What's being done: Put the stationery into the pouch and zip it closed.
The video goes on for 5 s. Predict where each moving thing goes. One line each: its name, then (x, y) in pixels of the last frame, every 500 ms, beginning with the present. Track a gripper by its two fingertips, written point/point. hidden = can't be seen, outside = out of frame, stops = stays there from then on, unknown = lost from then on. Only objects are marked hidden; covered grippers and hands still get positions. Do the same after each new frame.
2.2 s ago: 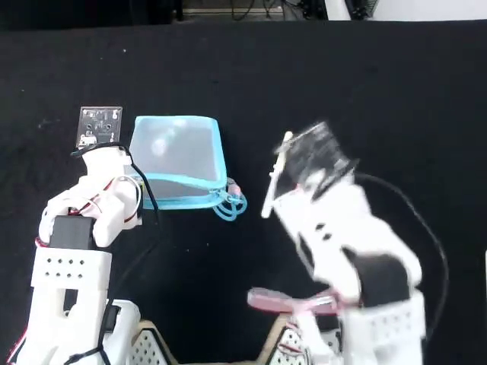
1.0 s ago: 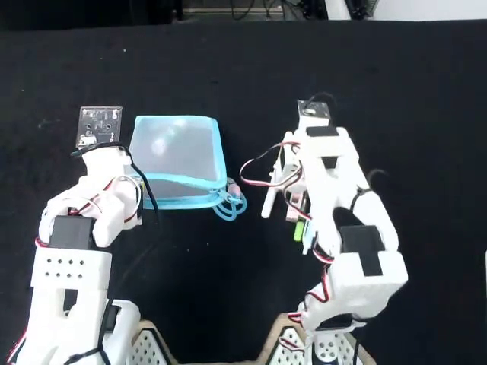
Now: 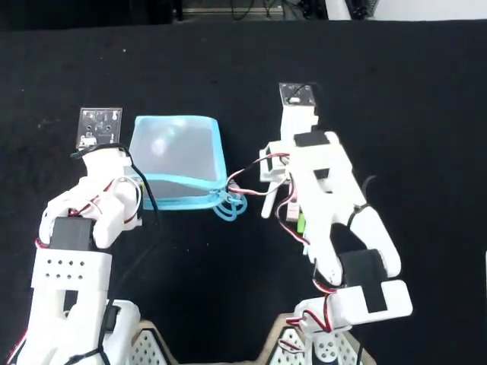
pink eraser: (294, 202) (294, 202) (291, 205) (288, 222) (278, 248) (279, 249) (281, 252) (288, 242) hidden (212, 192) (190, 195)
right gripper: (282, 185)/(307, 183) (287, 190)/(305, 190) (284, 195)/(300, 194) (279, 211)/(294, 208) (263, 242)/(278, 233) (264, 243)/(279, 234) (266, 246)/(281, 236) (277, 233)/(292, 226) (285, 209)/(302, 205) (233, 192)/(250, 182) (175, 192)/(190, 176)

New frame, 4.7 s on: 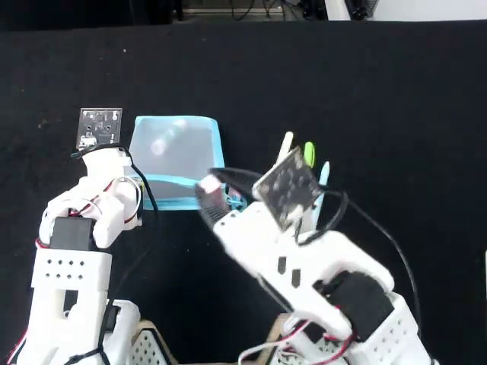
pink eraser: (212, 192) (176, 197) (173, 187) (176, 185) (185, 195) (192, 203) (189, 201) (184, 166) (184, 138) (185, 132) (185, 132)
right gripper: (198, 187)/(214, 173) (160, 195)/(174, 179) (160, 186)/(174, 172) (165, 186)/(178, 172) (179, 204)/(190, 189) (190, 217)/(201, 201) (189, 215)/(200, 199) (178, 192)/(192, 179) (213, 187)/(230, 171) (281, 179)/(302, 169) (298, 162)/(321, 160)

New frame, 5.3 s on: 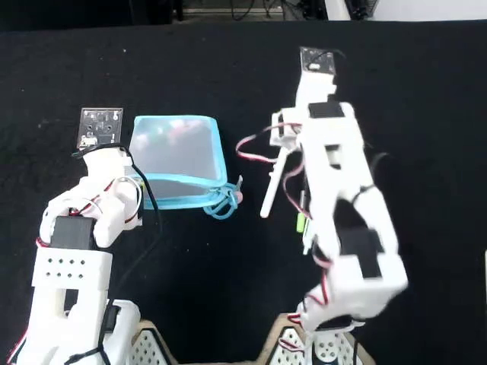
white pen: (277, 175) (277, 175) (276, 179) (282, 193) (282, 226) (280, 247) (282, 240) (284, 219) (263, 192) (219, 187) (186, 183)
right gripper: (287, 152)/(311, 152) (279, 147)/(298, 148) (276, 148)/(289, 149) (276, 161)/(287, 160) (270, 192)/(281, 189) (266, 210)/(278, 207) (267, 201)/(279, 198) (268, 177)/(280, 174) (247, 170)/(261, 161) (207, 182)/(220, 169) (173, 179)/(185, 166)

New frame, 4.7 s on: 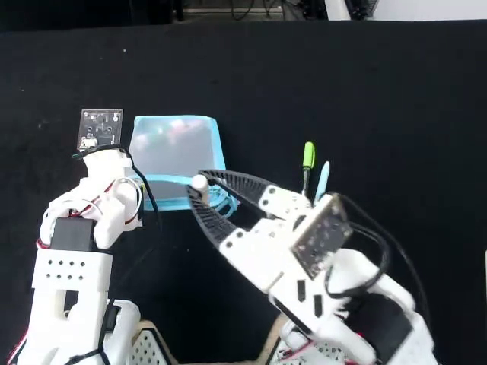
white pen: (201, 190) (176, 179) (186, 195) (190, 196) (191, 191) (185, 179) (179, 166) (180, 162) (182, 160) stops
right gripper: (189, 186)/(202, 173) (162, 174)/(174, 161) (185, 211)/(193, 195) (196, 216)/(203, 200) (201, 212)/(208, 196) (192, 202)/(201, 185) (184, 192)/(194, 175) (226, 183)/(241, 172) (280, 175)/(301, 170) (302, 162)/(324, 162) (301, 154)/(319, 156)

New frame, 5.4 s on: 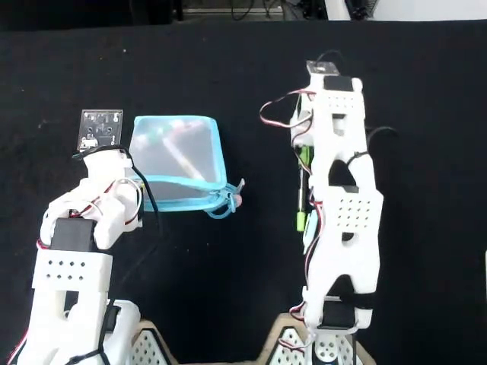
green and black marker: (304, 186) (299, 199) (294, 213) (295, 227) (294, 233) (294, 233) (287, 231) (282, 211) (271, 191) (230, 186) (200, 176)
right gripper: (299, 153)/(312, 154) (294, 163)/(306, 163) (288, 173)/(300, 172) (290, 186)/(303, 186) (289, 190)/(304, 191) (280, 191)/(302, 191) (278, 187)/(293, 187) (274, 167)/(289, 165) (263, 150)/(280, 144) (222, 156)/(239, 142) (196, 159)/(212, 145)

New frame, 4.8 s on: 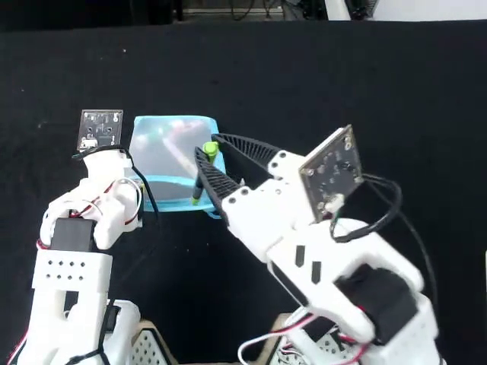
green and black marker: (203, 173) (196, 179) (186, 191) (174, 197) (165, 161) stops
light blue pen: hidden (317, 208) (317, 208) (317, 208) (317, 208) hidden (317, 208) (317, 208) (317, 208) (312, 218) (294, 244)
right gripper: (197, 149)/(214, 136) (195, 173)/(210, 159) (194, 204)/(207, 188) (189, 216)/(199, 202) (203, 214)/(230, 178) (285, 169)/(318, 158) (323, 167)/(350, 170) (319, 173)/(340, 177) (318, 174)/(331, 176) (308, 181)/(320, 182) (281, 206)/(293, 204)

